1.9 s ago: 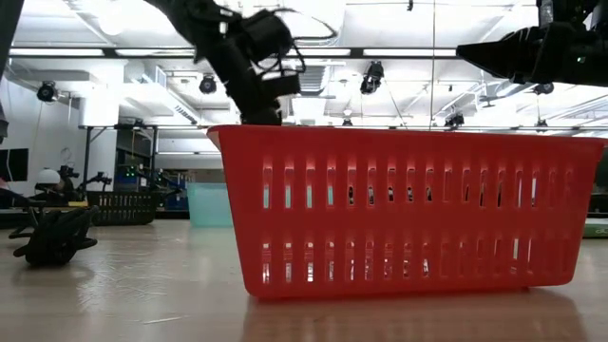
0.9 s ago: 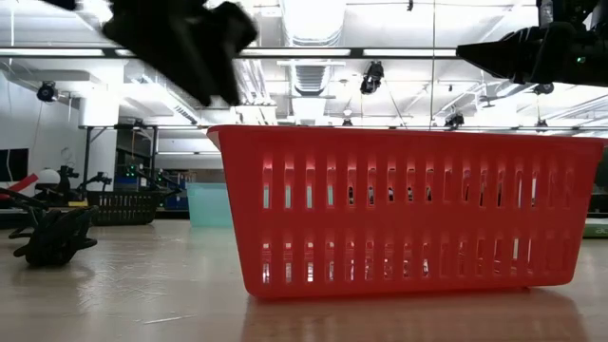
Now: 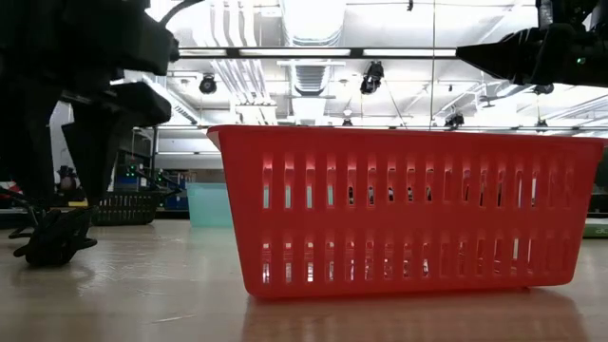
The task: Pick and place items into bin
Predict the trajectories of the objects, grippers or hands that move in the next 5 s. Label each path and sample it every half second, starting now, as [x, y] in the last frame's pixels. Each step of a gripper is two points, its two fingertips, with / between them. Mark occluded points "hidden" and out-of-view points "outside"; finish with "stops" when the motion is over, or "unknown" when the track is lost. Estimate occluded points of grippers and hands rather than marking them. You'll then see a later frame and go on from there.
black coiled cable with red strap: [55, 237] [58, 238] [56, 237] [51, 232] [80, 207] [107, 195] [152, 185] [201, 176] [247, 154] [293, 133] [331, 115]
robot's left gripper: [94, 196]/[48, 198] [83, 216]/[32, 219] [62, 247]/[16, 254] [57, 245]/[51, 246] [108, 215]/[105, 215] [144, 197]/[142, 197] [188, 192]/[186, 192] [230, 173]/[230, 172] [288, 148]/[288, 148] [318, 133]/[318, 133] [351, 94]/[352, 94]

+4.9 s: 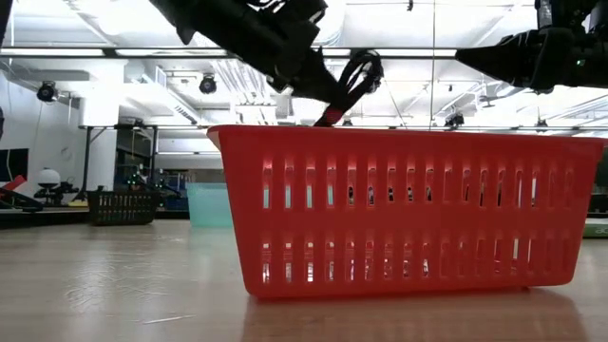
black coiled cable with red strap: [330, 116] [338, 109] [332, 114] [324, 116] [308, 112] [292, 116] [282, 139] [272, 161] hidden hidden hidden
robot's left gripper: [348, 100]/[348, 100] [354, 91]/[354, 91] [344, 103]/[344, 103] [337, 104]/[338, 105] [322, 100]/[323, 101] [298, 98]/[299, 99] [281, 124]/[281, 124] [277, 138]/[278, 138] [277, 152]/[278, 153] [275, 156]/[276, 157] [276, 148]/[283, 152]
robot's right gripper: [453, 56]/[452, 56] [453, 56]/[452, 56] [453, 56]/[452, 56] [449, 65]/[448, 65] [447, 74]/[445, 73] stops

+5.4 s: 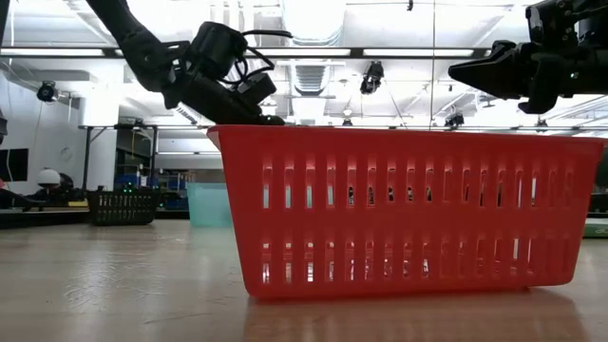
robot's right gripper: [446, 73]/[445, 72] [446, 70]/[445, 70] [438, 95]/[437, 104] [441, 159]/[440, 164] [446, 188]/[444, 190] [430, 198]/[429, 197] [416, 217]/[417, 211] [414, 218]/[416, 212] [414, 216]/[415, 212] [396, 199]/[399, 197] [360, 161]/[363, 160]

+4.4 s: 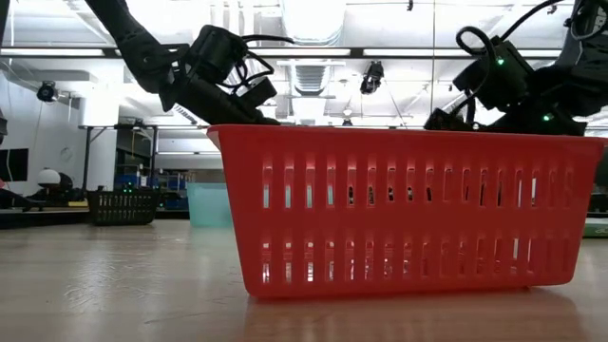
small blue box: hidden hidden hidden hidden [330, 114] [330, 112] [329, 110] [329, 109] [327, 107] [325, 102] [324, 102]
robot's left gripper: [282, 151]/[288, 155] [282, 151]/[288, 155] [298, 144]/[302, 147] [311, 131]/[309, 131] [312, 127]/[310, 127] [316, 119]/[313, 118] [323, 118]/[321, 117] [325, 115]/[322, 115] [325, 114]/[322, 114] [326, 118]/[322, 118] [330, 110]/[327, 107]
robot's right gripper: [403, 206]/[406, 204] [366, 168]/[370, 167] [349, 149]/[352, 148] [337, 132]/[341, 131] [323, 107]/[325, 108] [322, 105]/[325, 106] [322, 107]/[325, 108] [321, 104]/[324, 106] [320, 105]/[323, 106] [317, 97]/[319, 99] [316, 97]/[319, 99]

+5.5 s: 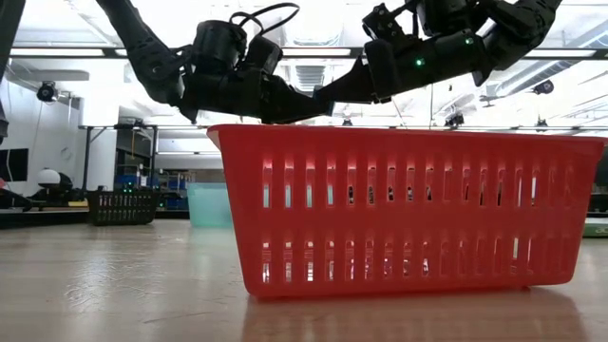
small blue box: [324, 102] [322, 104] [317, 110] [300, 113] [277, 114] [235, 127] [197, 140] [171, 151] [145, 165] [124, 179] hidden
robot's left gripper: [330, 109]/[329, 107] [328, 111]/[327, 110] [323, 118]/[321, 118] [312, 130]/[312, 129] [288, 137]/[291, 132] [232, 129]/[238, 123] [197, 146]/[206, 142] [147, 155]/[159, 155] [124, 165]/[136, 167] [118, 175]/[127, 179] [114, 185]/[123, 190]
robot's right gripper: [316, 97]/[319, 98] [317, 102]/[322, 105] [336, 130]/[338, 130] [360, 163]/[358, 159] [362, 166]/[357, 159] [361, 165]/[355, 156] stops

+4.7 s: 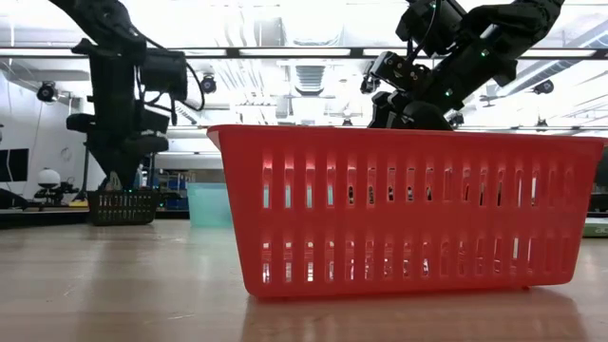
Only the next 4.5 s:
robot's left gripper: [116, 179]/[125, 184] [113, 185]/[124, 192] [127, 170]/[139, 176] [219, 137]/[225, 136] [235, 121]/[241, 120] [236, 132]/[242, 131] [237, 145]/[243, 145] [240, 141]/[245, 142] stops
robot's right gripper: [358, 162]/[353, 153] [358, 162]/[353, 153] [356, 159]/[350, 149] [367, 129]/[372, 128] [409, 149]/[421, 152] [437, 173]/[452, 174] [450, 187]/[466, 186] [453, 190]/[471, 191] [453, 199]/[470, 200] [456, 202]/[472, 203]

